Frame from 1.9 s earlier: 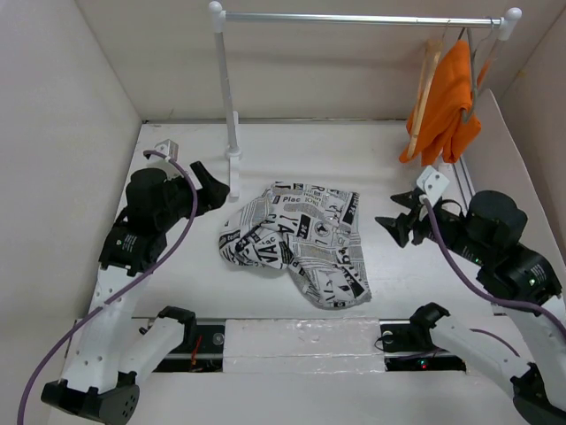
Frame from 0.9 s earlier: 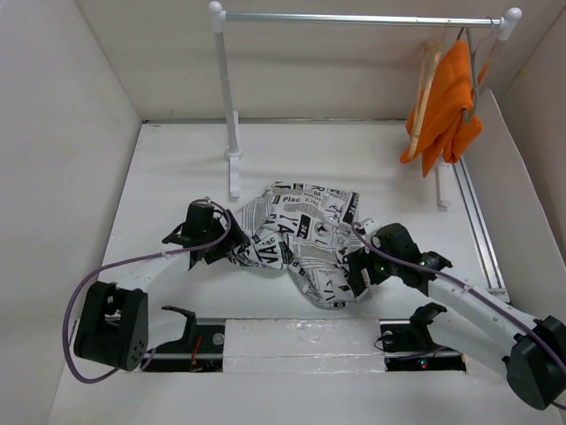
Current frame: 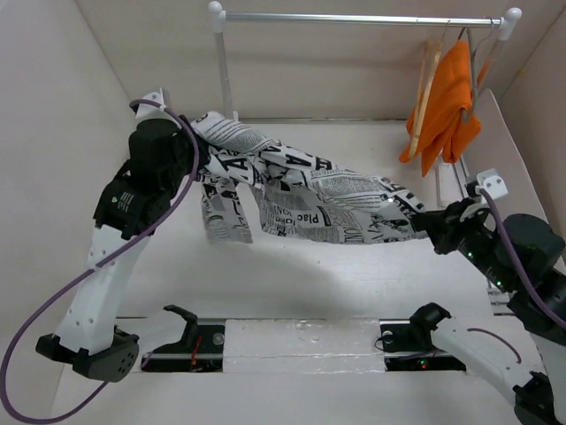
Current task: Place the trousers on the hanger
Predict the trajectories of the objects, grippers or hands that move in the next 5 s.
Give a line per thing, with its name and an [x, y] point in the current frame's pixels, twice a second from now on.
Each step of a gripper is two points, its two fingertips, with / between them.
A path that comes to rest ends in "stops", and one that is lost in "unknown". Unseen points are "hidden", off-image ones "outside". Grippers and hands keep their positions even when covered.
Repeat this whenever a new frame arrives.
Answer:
newspaper-print trousers: [299, 189] [306, 248] [305, 249] [300, 249] [296, 248] [296, 250] [300, 251] [301, 251] [317, 240] [298, 232] [308, 233]
robot's left gripper: [196, 147]/[207, 142] [189, 217]/[222, 208] [197, 233]/[225, 216] [204, 211]/[221, 194] [199, 187]/[203, 183] [190, 185]/[200, 178] [178, 209]/[197, 187] [191, 210]/[202, 192] [185, 184]/[186, 183] [121, 144]/[122, 142] [154, 147]/[158, 144]
robot's right gripper: [420, 211]/[420, 211] [410, 258]/[410, 258] [402, 253]/[402, 253] [391, 262]/[391, 262] [393, 264]/[393, 264] [379, 309]/[386, 293] [390, 240]/[415, 240] [394, 235]/[402, 237] [419, 201]/[419, 201] [439, 202]/[439, 202] [442, 201]/[442, 201]

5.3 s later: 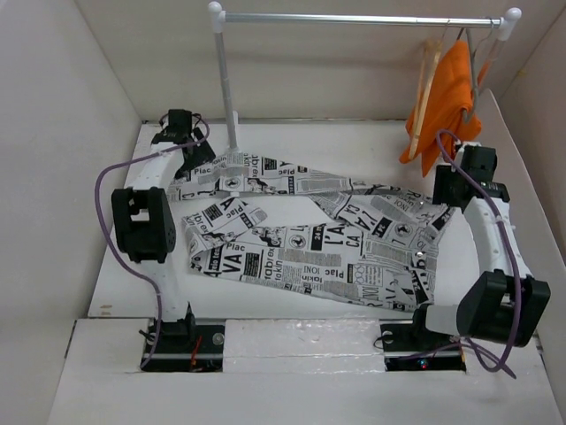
newspaper-print trousers: [325, 236] [324, 236] [324, 236] [325, 237] [318, 246] [310, 249] [308, 243] [310, 243] [324, 241] [334, 232] [336, 228]
robot's left gripper: [186, 173]/[208, 161] [165, 223]/[179, 204] [173, 203]/[180, 188] [176, 193]/[177, 192] [151, 155]/[152, 154] [157, 122]/[158, 121] [187, 159]/[198, 149] [239, 222]/[258, 219] [244, 230]/[263, 229] [258, 236]/[278, 237] [263, 234]/[280, 237]
robot's right gripper: [439, 198]/[461, 200] [384, 231]/[386, 230] [361, 257]/[374, 249] [325, 280]/[338, 265] [314, 295]/[314, 295] [325, 309]/[326, 306] [352, 244]/[352, 244] [410, 235]/[432, 242] [413, 236]/[413, 236] [448, 190]/[466, 198] [399, 226]/[399, 226]

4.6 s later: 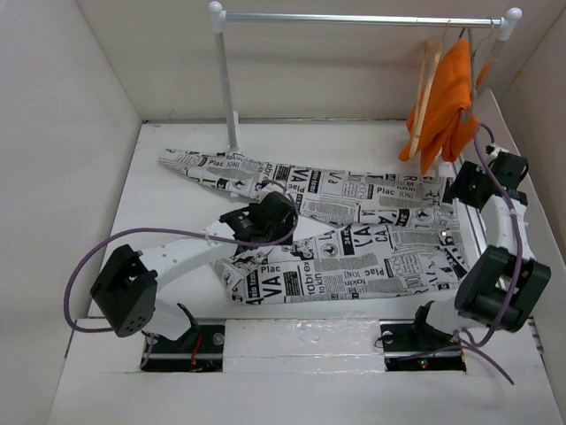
newspaper-print trousers: [336, 228] [336, 228] [336, 228] [336, 228] [335, 229] [333, 230] [332, 231] [329, 231] [321, 229] [315, 228] [314, 228]
robot's left gripper: [266, 233]/[286, 235] [266, 231]/[280, 233] [256, 227]/[264, 227] [277, 223]/[287, 224] [239, 210]/[241, 209] [155, 254]/[160, 235] [181, 260]/[197, 235] [177, 262]/[189, 240] [158, 239]/[159, 238] [125, 217]/[133, 205] [164, 180]/[172, 167]
robot's right gripper: [448, 191]/[461, 196] [382, 241]/[385, 240] [374, 251]/[380, 249] [373, 250]/[379, 248] [373, 252]/[379, 250] [369, 260]/[376, 257] [328, 271]/[333, 263] [310, 255]/[316, 246] [315, 253]/[322, 244] [329, 249]/[329, 248] [323, 255]/[332, 243]

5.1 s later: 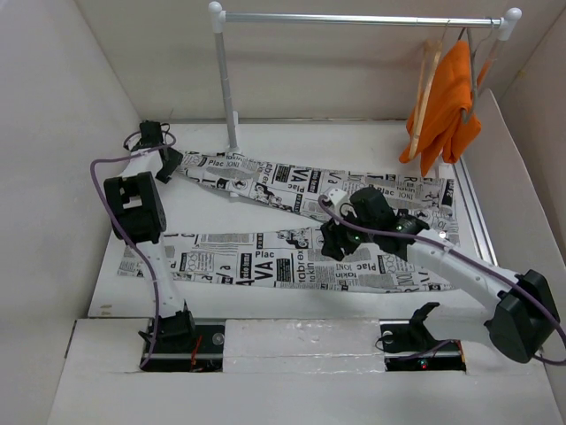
newspaper-print trousers: [314, 228] [314, 228] [309, 228] [308, 228] [307, 228] [306, 228] [308, 225] [311, 217] stops
robot's left gripper: [170, 176]/[178, 164] [170, 166]/[171, 165] [144, 162]/[160, 142] [210, 185]/[217, 182] [217, 196]/[223, 192] [221, 222]/[227, 218] [233, 248]/[238, 244] [226, 221]/[236, 215] [173, 245]/[182, 228] [150, 260]/[152, 245] [142, 248]/[142, 246]
robot's right gripper: [321, 252]/[331, 241] [320, 245]/[331, 236] [333, 241]/[345, 229] [391, 217]/[403, 216] [408, 227]/[421, 232] [398, 207]/[398, 207] [377, 238]/[377, 238] [379, 225]/[379, 225] [378, 224]/[378, 224] [372, 245]/[379, 242] [377, 251]/[387, 247]

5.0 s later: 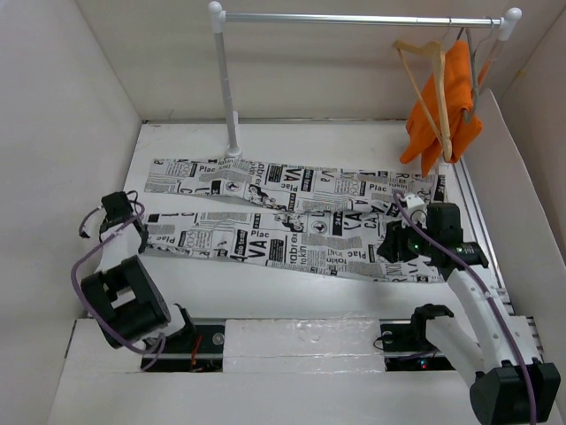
newspaper-print trousers: [308, 218] [310, 218] [313, 218] [313, 218] [313, 218] [320, 216] [316, 203] [311, 196] [310, 185] stops
orange garment on grey hanger: [446, 110] [446, 110] [446, 110] [446, 110] [446, 110] [446, 110] [446, 110] [446, 109] [440, 95] [439, 109] [440, 111]
robot's left gripper: [140, 245]/[141, 244] [142, 212]/[143, 210] [163, 198]/[164, 196] [163, 199]/[164, 197] [155, 193]/[156, 192] [143, 189]/[144, 187] [135, 171]/[136, 170] [140, 176]/[141, 175] [153, 146]/[155, 144] [153, 158]/[171, 142] [168, 211]/[184, 190]
robot's right gripper: [377, 251]/[387, 247] [410, 259]/[419, 261] [457, 291]/[464, 302] [449, 270]/[455, 277] [441, 272]/[451, 284] [458, 269]/[458, 269] [474, 249]/[474, 249] [458, 192]/[458, 192] [444, 171]/[444, 172] [445, 170]/[461, 179] [439, 214]/[454, 225]

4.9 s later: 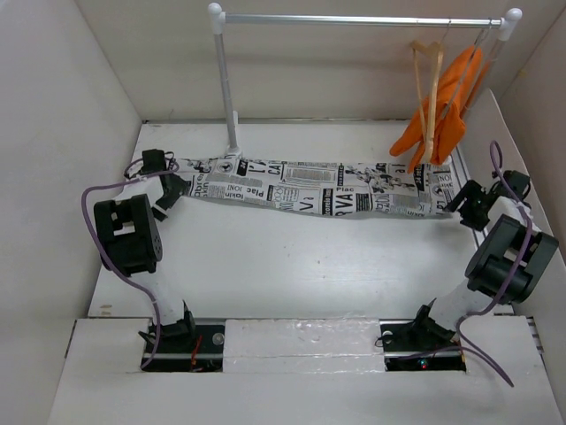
newspaper-print trousers: [311, 188] [311, 188] [308, 207] [305, 227] [296, 233] [292, 233] [274, 232] [306, 226] [330, 226] [299, 237] [258, 244]
robot's left gripper: [166, 214]/[182, 194] [174, 199]/[183, 182] [175, 191]/[176, 190] [153, 226]/[154, 225] [170, 191]/[186, 177] [260, 213]/[261, 213] [252, 224]/[253, 224] [309, 258]/[311, 258] [335, 279]/[336, 279] [232, 196]/[233, 195] [176, 173]/[178, 171]
robot's right gripper: [445, 208]/[460, 219] [431, 202]/[441, 211] [437, 209]/[438, 210] [449, 248]/[450, 250] [445, 241]/[462, 257] [440, 235]/[447, 243] [404, 215]/[404, 215] [415, 174]/[416, 174] [416, 171]/[417, 171] [335, 188]/[335, 188] [210, 222]/[216, 216]

